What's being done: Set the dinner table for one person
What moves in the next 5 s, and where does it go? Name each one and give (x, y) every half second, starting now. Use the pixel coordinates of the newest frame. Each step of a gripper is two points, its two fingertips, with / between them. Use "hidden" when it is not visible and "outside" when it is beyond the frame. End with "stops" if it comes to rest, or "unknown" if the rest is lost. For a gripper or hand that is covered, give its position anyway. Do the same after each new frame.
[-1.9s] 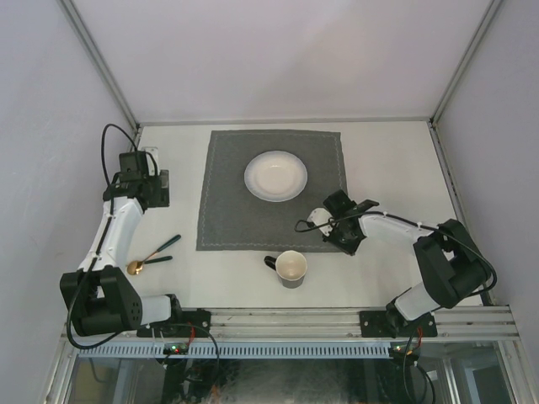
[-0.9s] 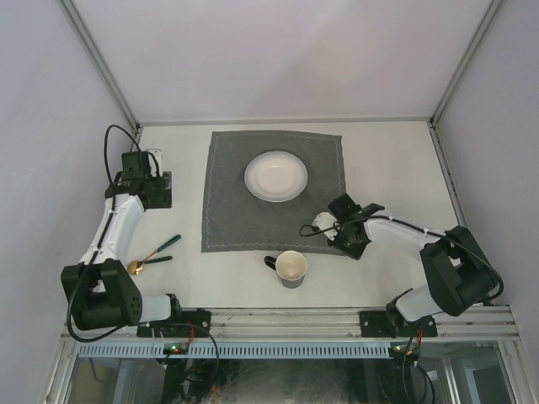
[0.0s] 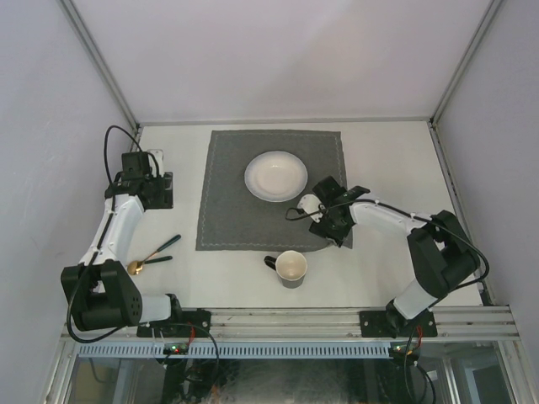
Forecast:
dark mug with cream interior: (290, 268) (290, 268) (290, 268) (290, 268) (290, 267) (291, 265) (316, 169) (323, 137) (327, 136) (333, 134) (327, 138)
robot's right gripper: (335, 243)/(342, 229) (342, 188)/(361, 171) (311, 221)/(324, 201) (305, 256)/(312, 234) (296, 263)/(301, 243) (295, 254)/(295, 252) (312, 168)/(312, 167) (335, 135)/(336, 135) (337, 130)/(338, 130) (346, 136)/(347, 135) (338, 135)/(339, 134)

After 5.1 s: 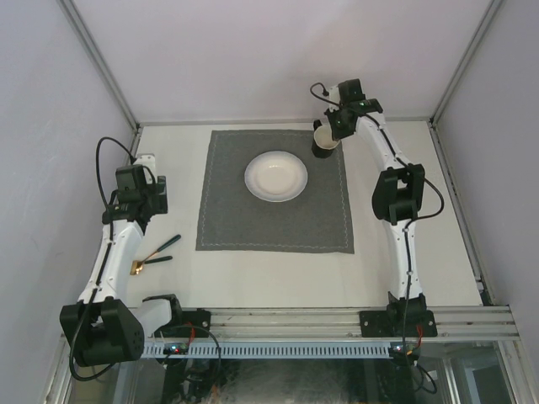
dark mug with cream interior: (324, 141) (324, 139) (328, 144) (331, 150) stops
robot's left gripper: (138, 204)/(160, 203) (139, 204)/(160, 203) (139, 204)/(160, 203) (139, 204)/(161, 203) (140, 204)/(161, 203) (139, 204)/(161, 203) (139, 205)/(162, 204) (134, 200)/(157, 203) (163, 226)/(178, 234) (171, 240)/(182, 249) (175, 241)/(176, 242)
robot's right gripper: (335, 138)/(336, 138) (335, 136)/(336, 136) (340, 142)/(341, 141) (343, 148)/(344, 148) (343, 148)/(344, 148) (338, 147)/(342, 147) (330, 150)/(346, 145) (335, 128)/(361, 119) (378, 162)/(408, 154) (396, 175)/(427, 169) (405, 178)/(437, 174)

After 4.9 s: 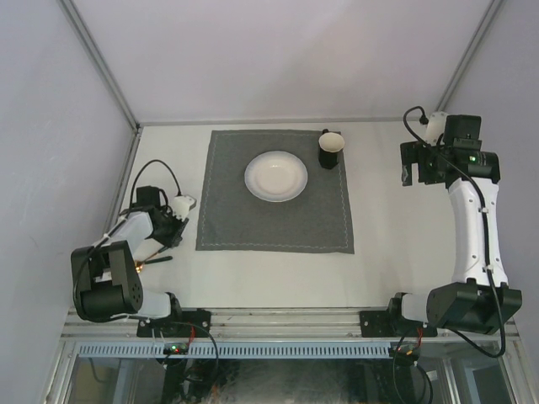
gold spoon with green handle: (153, 255) (155, 243) (201, 229) hidden hidden hidden (294, 229) (292, 219) stops
gold fork with green handle: (147, 262) (150, 276) stops
robot's left gripper: (173, 241)/(178, 243) (174, 234)/(174, 234) (216, 209)/(216, 209) (286, 222)/(286, 222) (318, 191)/(318, 191) (338, 207)/(338, 207) (317, 233)/(317, 233) (314, 205)/(317, 229) (239, 154)/(251, 172) (179, 226)/(183, 231) (177, 226)/(182, 232)
robot's right gripper: (405, 178)/(436, 174) (400, 181)/(430, 177) (391, 187)/(420, 183) (391, 190)/(420, 187) (445, 193)/(478, 198) (451, 196)/(484, 201) (449, 197)/(482, 202) (442, 196)/(474, 202) (425, 192)/(456, 194) (406, 177)/(436, 175) (403, 184)/(433, 181)

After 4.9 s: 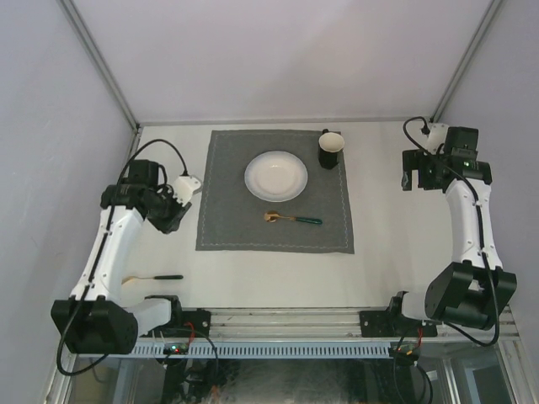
gold fork with green handle: (151, 279) (151, 279) (151, 279) (151, 279) (151, 279) (150, 279) (148, 285) (178, 244) (206, 234) (218, 222) (221, 219)
robot's left gripper: (173, 223)/(178, 228) (177, 260)/(179, 270) (175, 276)/(177, 287) (193, 273)/(193, 283) (187, 274)/(188, 283) (177, 277)/(178, 286) (176, 281)/(176, 281) (201, 249)/(201, 249) (226, 249)/(226, 249) (243, 227)/(241, 231) (240, 189)/(241, 192)
robot's right gripper: (404, 184)/(433, 181) (403, 184)/(432, 182) (403, 186)/(432, 184) (404, 187)/(433, 184) (406, 187)/(435, 185) (407, 188)/(436, 185) (409, 188)/(439, 186) (411, 188)/(441, 186) (416, 189)/(446, 187) (419, 191)/(449, 190) (406, 188)/(435, 184)

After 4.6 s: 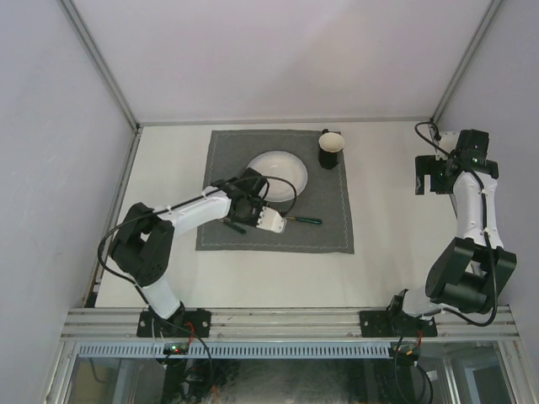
robot's left gripper: (247, 213)/(245, 219) (228, 180)/(229, 181) (151, 181)/(159, 181) (147, 190)/(155, 191) (144, 194)/(151, 194) (144, 197)/(151, 197) stops
robot's right gripper: (417, 191)/(447, 190) (387, 186)/(415, 179) (318, 210)/(333, 193) (304, 228)/(311, 213) (305, 233)/(310, 221) (309, 230)/(314, 218) (307, 226)/(312, 214) (307, 218)/(311, 207) (309, 215)/(311, 211) (311, 224)/(314, 217) (311, 226)/(313, 220)

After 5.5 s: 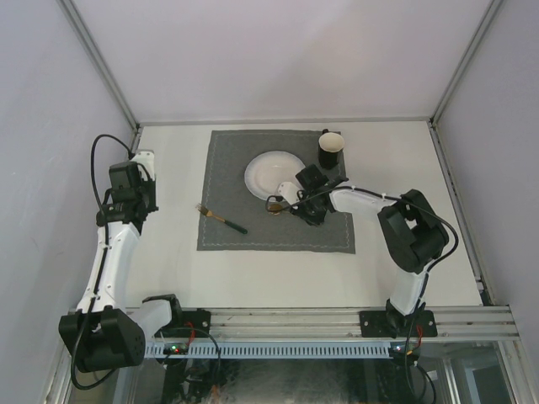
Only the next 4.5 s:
gold spoon with green handle: (296, 212) (296, 211) (296, 211) (296, 211) (296, 210) (296, 210) (296, 210) (296, 210) (299, 209) (309, 213)
robot's right gripper: (309, 224)/(310, 221) (310, 223)/(310, 223) (308, 224)/(308, 223) (310, 224)/(311, 221) (311, 220)/(313, 216) (310, 221)/(313, 215) (306, 214)/(310, 206) (311, 214)/(314, 208) (312, 212)/(312, 211) (317, 209)/(317, 208)

